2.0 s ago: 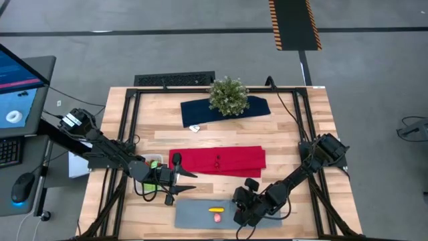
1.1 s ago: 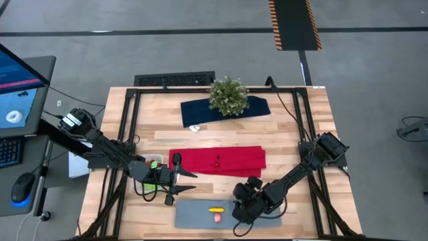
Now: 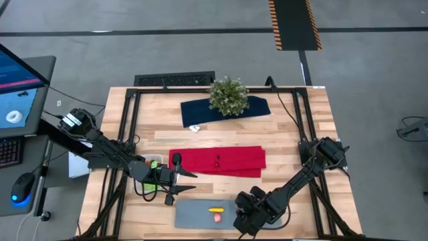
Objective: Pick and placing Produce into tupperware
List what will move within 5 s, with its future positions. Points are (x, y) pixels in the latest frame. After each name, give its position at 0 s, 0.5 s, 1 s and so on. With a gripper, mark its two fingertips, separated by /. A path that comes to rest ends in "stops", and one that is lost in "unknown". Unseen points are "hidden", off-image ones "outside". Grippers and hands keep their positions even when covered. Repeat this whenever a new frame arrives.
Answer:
robot's left gripper: (198, 177)/(196, 187) (198, 177)/(196, 187) (198, 177)/(196, 187) (198, 178)/(196, 187) (198, 179)/(196, 189) (200, 178)/(198, 187) (208, 172)/(206, 185) (211, 173)/(209, 186) stops
robot's right gripper: (236, 212)/(240, 204) (237, 208)/(239, 205) (238, 206)/(238, 206) (234, 204)/(234, 204) (225, 191)/(225, 191) (223, 183)/(223, 183) (216, 184)/(216, 184) (207, 179)/(207, 179) (206, 177)/(206, 177) stops

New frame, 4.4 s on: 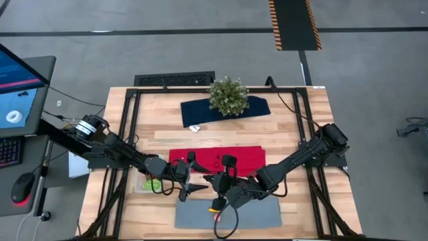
red toy fruit: hidden hidden hidden hidden (207, 178) (207, 177) (207, 173) (197, 167) (176, 161) hidden hidden
robot's left gripper: (211, 173)/(209, 186) (211, 173)/(209, 185) (211, 177)/(209, 183) (210, 177)/(209, 182) (210, 177)/(209, 182) (210, 176)/(210, 181) (211, 171)/(211, 176) (201, 163)/(201, 168) (172, 158)/(173, 162) (156, 168)/(157, 171) (152, 171)/(155, 174)
robot's right gripper: (204, 176)/(204, 176) (204, 177)/(204, 177) (204, 178)/(204, 178) (204, 178)/(204, 178) (202, 181)/(204, 175) (201, 183)/(204, 168) (232, 168)/(237, 154) (250, 179)/(256, 166) (251, 177)/(258, 166) (248, 173)/(256, 162) (248, 175)/(255, 163)

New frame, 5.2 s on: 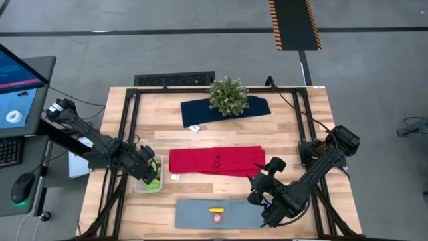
pink toy fruit: (217, 218) (217, 218) (217, 218) (217, 218) (217, 218) (217, 218) (217, 218) (217, 218) (217, 215) (218, 203) (219, 191)
robot's left gripper: (152, 171)/(155, 175) (154, 171)/(158, 178) (174, 166)/(177, 174) (188, 158)/(190, 168) (197, 164)/(198, 176) (197, 165)/(197, 178) (197, 167)/(197, 179) (197, 167)/(197, 180) (197, 167)/(197, 180) (197, 168)/(197, 180) (197, 171)/(197, 184)
robot's right gripper: (248, 175)/(255, 163) (247, 175)/(254, 164) (243, 172)/(251, 161) (229, 199)/(231, 185) (230, 220)/(229, 206) (219, 217)/(218, 204) (218, 223)/(217, 209) (218, 222)/(217, 212) (218, 218)/(217, 216) (215, 211)/(215, 209) (216, 192)/(216, 189)

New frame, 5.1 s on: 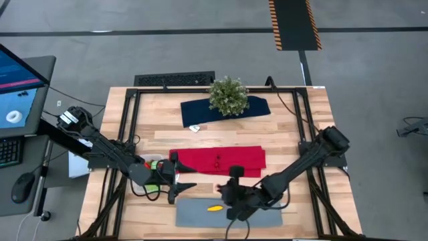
pink toy fruit: (219, 188) (217, 181) (215, 180) (214, 182) (214, 183) (214, 185) (214, 186) (214, 185) (215, 184) (210, 178) (188, 167)
robot's left gripper: (197, 172)/(197, 184) (200, 171)/(200, 183) (207, 175)/(207, 187) (216, 180)/(216, 193) (216, 180)/(216, 192) (216, 182)/(216, 192) (216, 184)/(216, 190) (216, 185)/(216, 189) (216, 183)/(216, 187) (213, 178)/(214, 183) (189, 166)/(189, 170)
robot's right gripper: (218, 189)/(218, 187) (218, 184)/(218, 182) (214, 181)/(214, 179) (214, 183)/(214, 181) (214, 185)/(214, 183) (214, 186)/(214, 183) (215, 187)/(215, 184) (214, 188)/(214, 185) (213, 188)/(213, 177) (214, 193)/(215, 175) (225, 196)/(227, 179)

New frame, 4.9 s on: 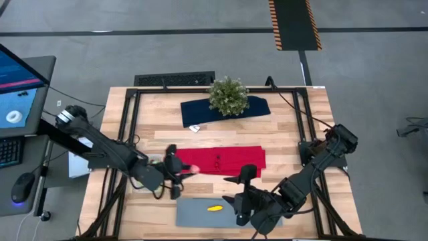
pink toy fruit: (195, 169) (163, 159) hidden hidden hidden hidden hidden hidden (162, 181) stops
clear plastic container: (149, 173) (149, 173) (149, 173) (149, 173) (149, 173) (152, 175) (155, 177) stops
robot's left gripper: (195, 169)/(196, 173) (163, 160)/(164, 163) (147, 159)/(149, 162) (141, 167)/(144, 170) (148, 175)/(149, 179) (148, 170)/(153, 178) (162, 173)/(166, 182) (183, 177)/(186, 188) (194, 200)/(193, 212) (181, 191)/(177, 203) (174, 174)/(171, 186)
robot's right gripper: (223, 196)/(225, 178) (227, 195)/(229, 178) (227, 195)/(229, 178) (227, 197)/(229, 180) (228, 197)/(230, 180) (229, 197)/(231, 180) (231, 209)/(231, 192) (230, 218)/(228, 201) (226, 214)/(224, 198) (224, 217)/(222, 201) (220, 216)/(218, 200)

